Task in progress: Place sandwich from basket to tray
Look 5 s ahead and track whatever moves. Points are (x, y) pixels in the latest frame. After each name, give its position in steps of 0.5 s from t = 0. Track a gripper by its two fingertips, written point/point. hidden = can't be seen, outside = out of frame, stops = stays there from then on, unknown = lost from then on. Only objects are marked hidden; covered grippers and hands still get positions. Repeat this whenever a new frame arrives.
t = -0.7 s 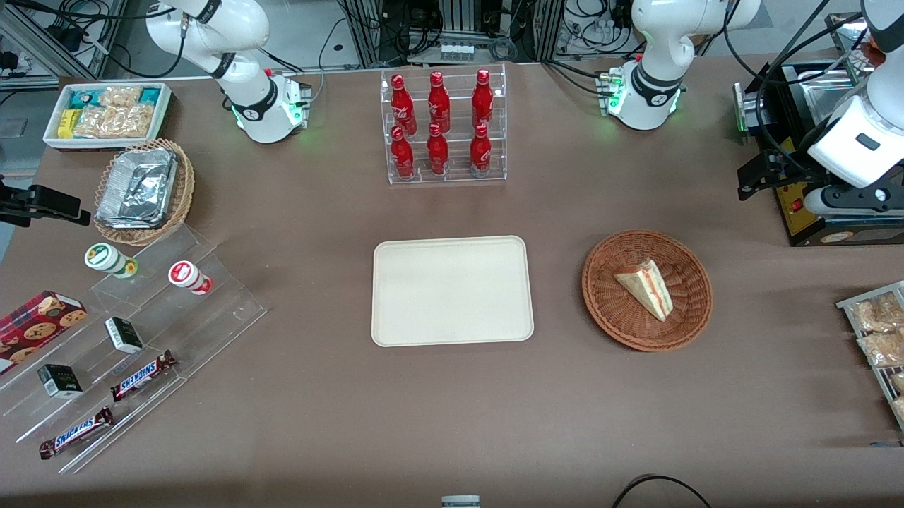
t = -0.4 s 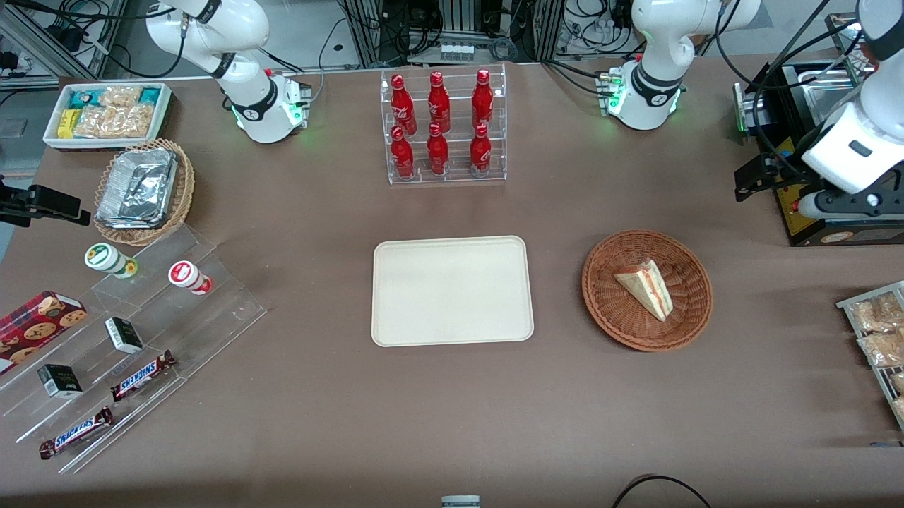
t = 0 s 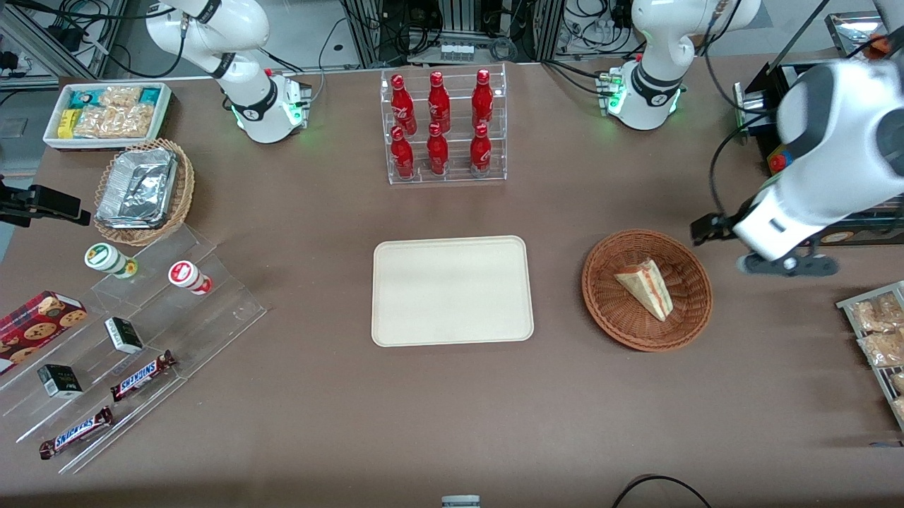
triangular sandwich: (646, 288) (646, 288) (646, 288) (646, 288) (650, 289) (657, 291) hidden hidden (457, 284) (451, 286) (452, 289)
gripper: (697, 242)/(746, 243) (663, 263)/(705, 261) (644, 285)/(669, 258) (638, 285)/(661, 258) (638, 291)/(653, 270) (651, 286)/(659, 276) (602, 276)/(610, 273) (508, 274)/(516, 273) (450, 267)/(457, 265) (446, 275)/(454, 273) (450, 282)/(458, 279)

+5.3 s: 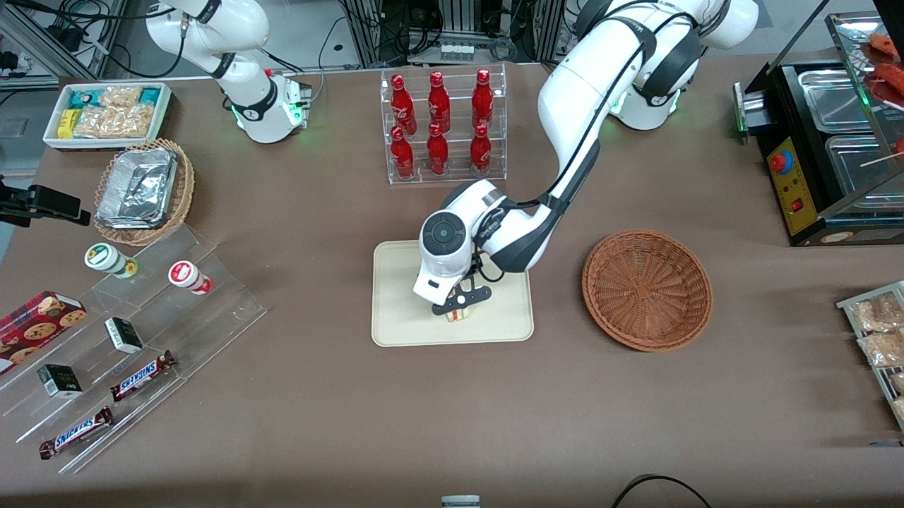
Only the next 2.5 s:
gripper: (441, 285)/(463, 277) (426, 274)/(465, 262) (462, 267)/(508, 264) (560, 288)/(609, 288) (659, 282)/(710, 276) (714, 252)/(767, 245)

